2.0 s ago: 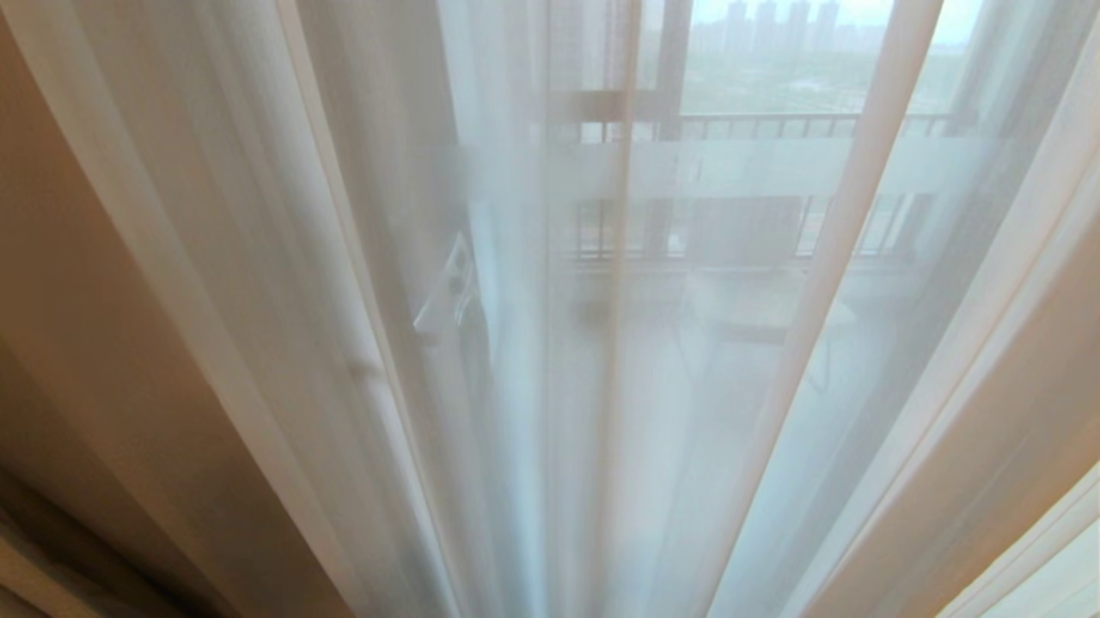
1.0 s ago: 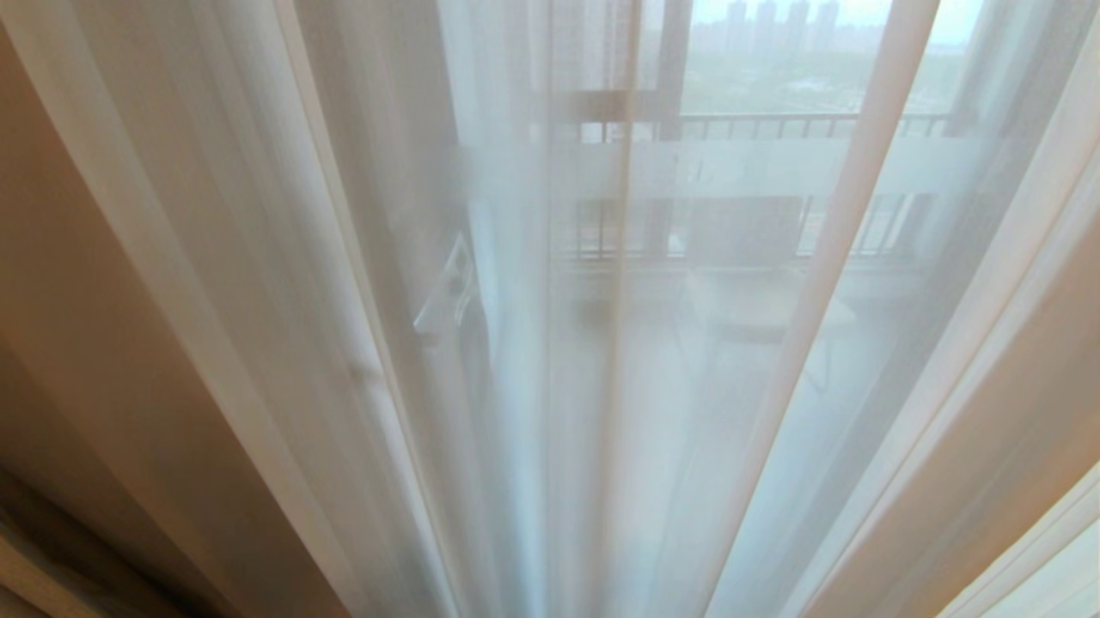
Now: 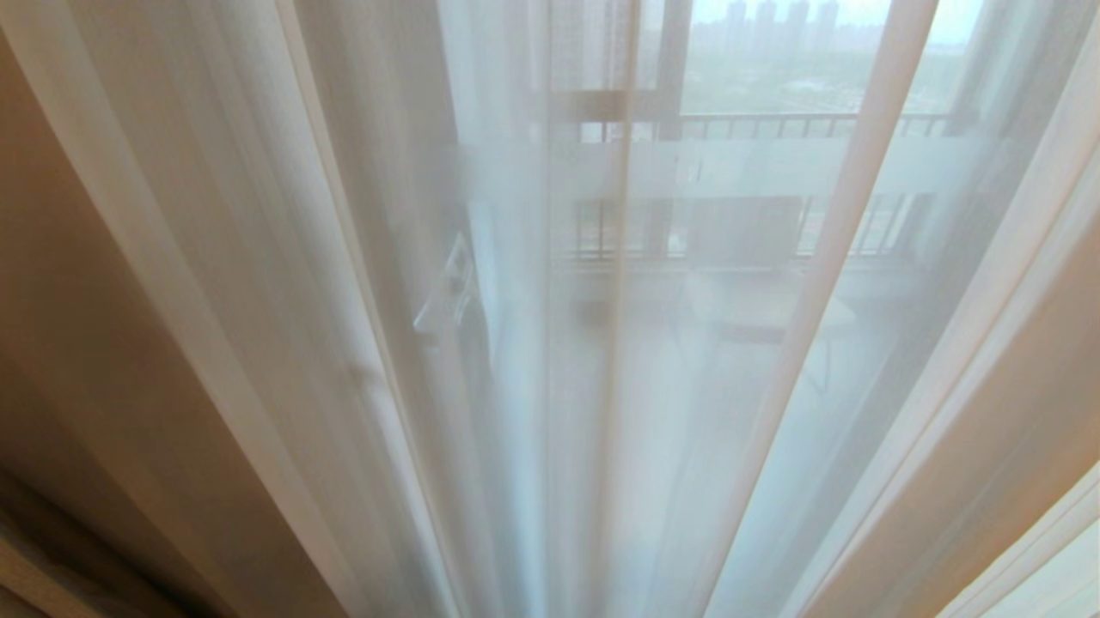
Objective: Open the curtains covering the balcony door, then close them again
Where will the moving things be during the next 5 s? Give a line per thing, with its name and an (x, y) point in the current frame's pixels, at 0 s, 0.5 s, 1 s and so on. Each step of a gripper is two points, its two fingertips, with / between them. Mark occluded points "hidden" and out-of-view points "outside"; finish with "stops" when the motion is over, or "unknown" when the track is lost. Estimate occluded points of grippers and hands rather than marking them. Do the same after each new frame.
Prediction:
brown blackout curtain: (62, 567) (62, 567) (62, 567) (62, 567) (62, 567) (62, 567) (62, 567) (62, 567) (66, 558) (71, 547) (76, 536)

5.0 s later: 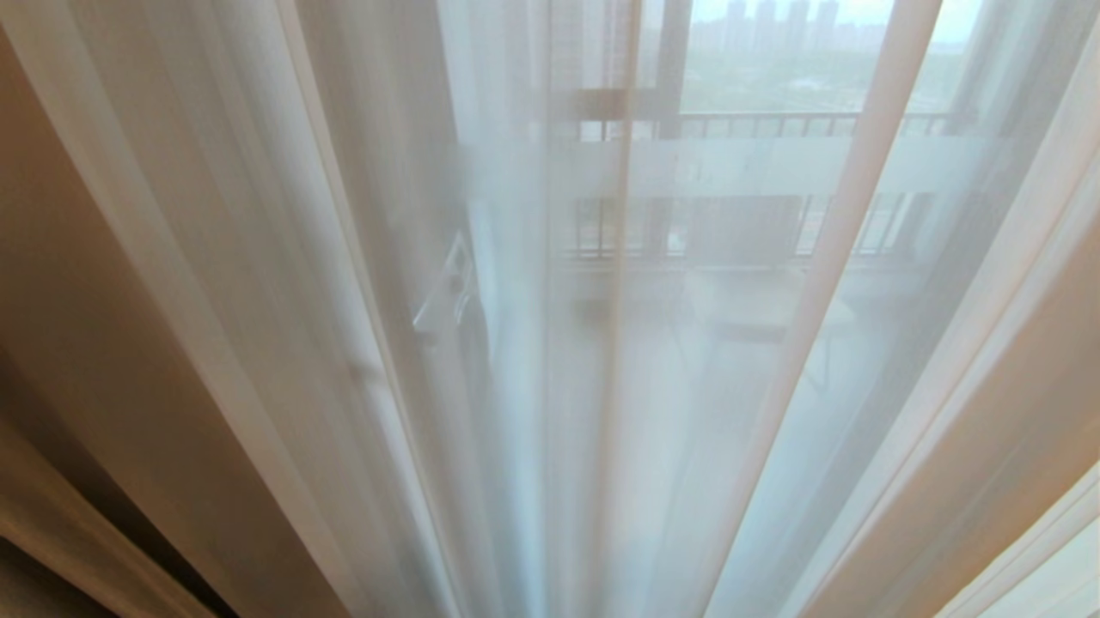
brown blackout curtain: (76, 536) (76, 536) (76, 536) (76, 535) (76, 533) (77, 532) (79, 530) (83, 522) (95, 487) (110, 439) (122, 425)

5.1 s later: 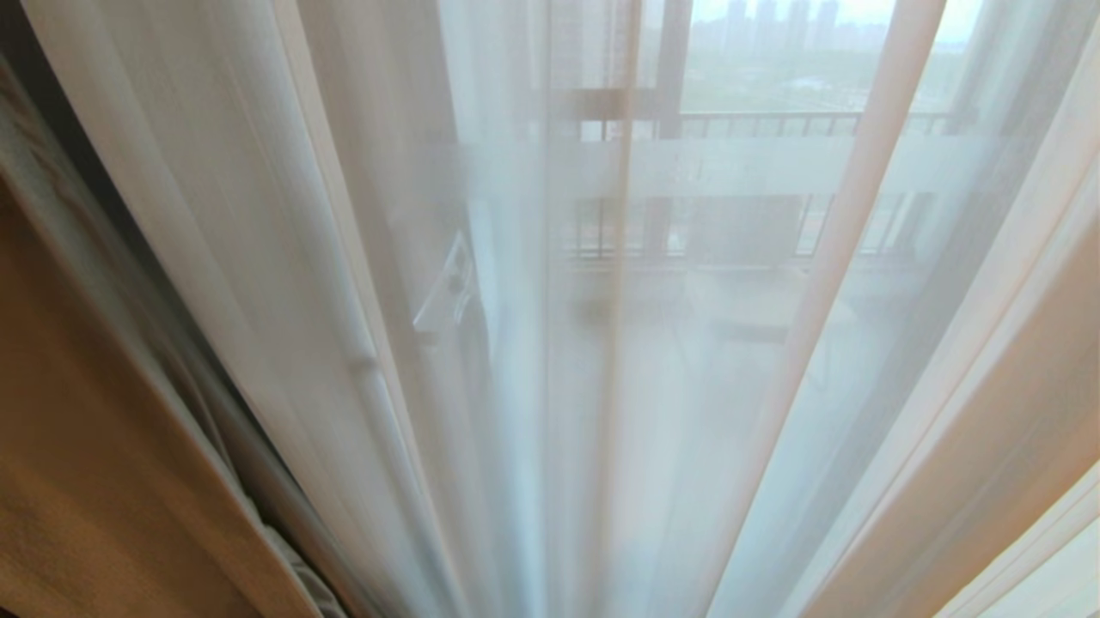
brown blackout curtain: (124, 424) (137, 405) (150, 385) (169, 365) (179, 352) (185, 342) (183, 341) (159, 367) (137, 391) (137, 389) (148, 378)
left gripper: outside outside outside (117, 0)/(94, 0) (168, 1)/(146, 0) (233, 3)/(210, 0) (243, 2)/(219, 0) (137, 1)/(114, 0) (47, 1)/(27, 0) (57, 4)/(40, 0) (107, 8)/(90, 0)

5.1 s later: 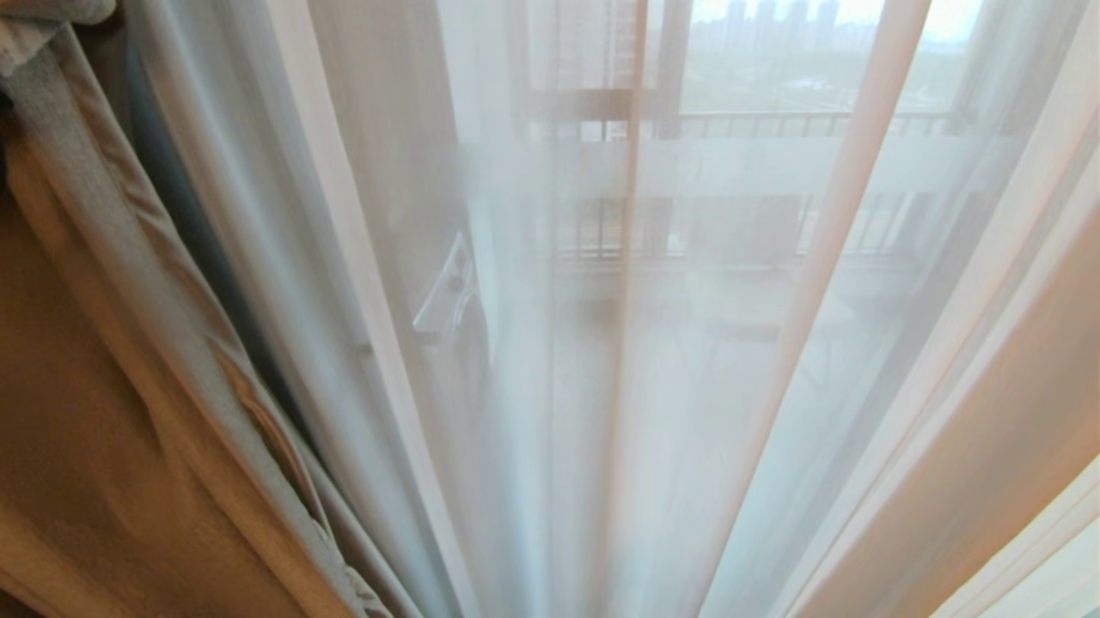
brown blackout curtain: (149, 376) (175, 347) (201, 324) (296, 307) (369, 299) (435, 296) (499, 298) (535, 302) (558, 307) (583, 309) (590, 309)
brown blackout curtain: hidden hidden hidden (1088, 609) (1074, 595) (1060, 582) (1050, 573) stops
left gripper: (113, 9)/(96, 0) (93, 89)/(80, 72) (65, 182)/(50, 166) outside outside outside (26, 524)/(16, 512) outside outside outside outside

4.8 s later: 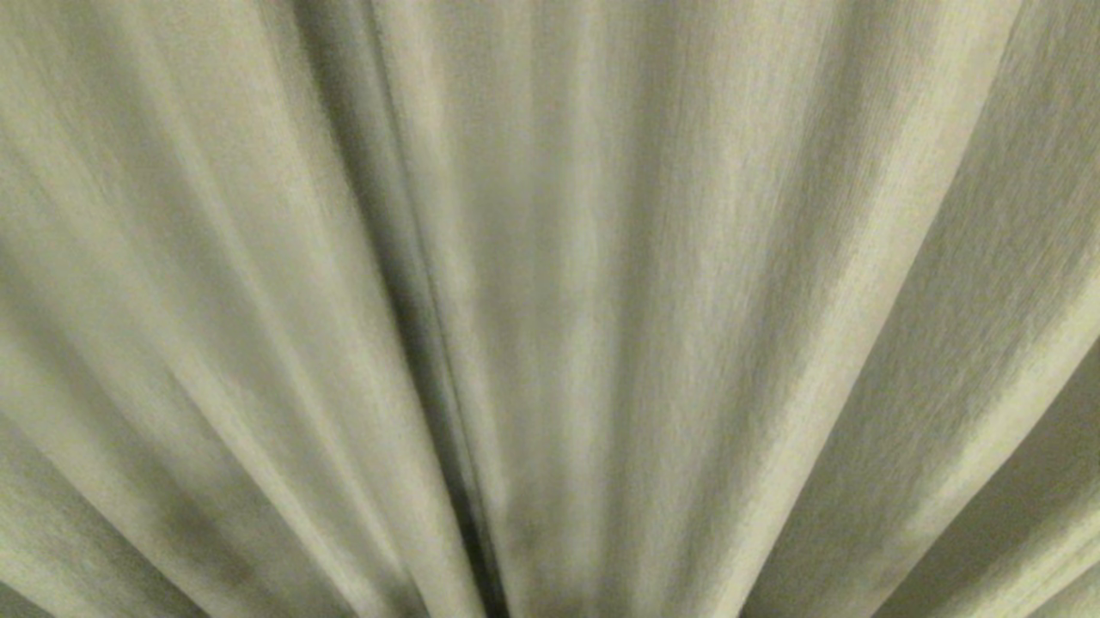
brown blackout curtain: (593, 309) (585, 309) (584, 309) (573, 307) (555, 304) (537, 301) (514, 292) (462, 293) (403, 298) (345, 303) (330, 304)
brown blackout curtain: (1055, 572) (1055, 572) (1053, 570) (1049, 563) (1043, 550) (1038, 538) (1002, 491) (980, 395) (942, 346) (893, 321) (879, 316)

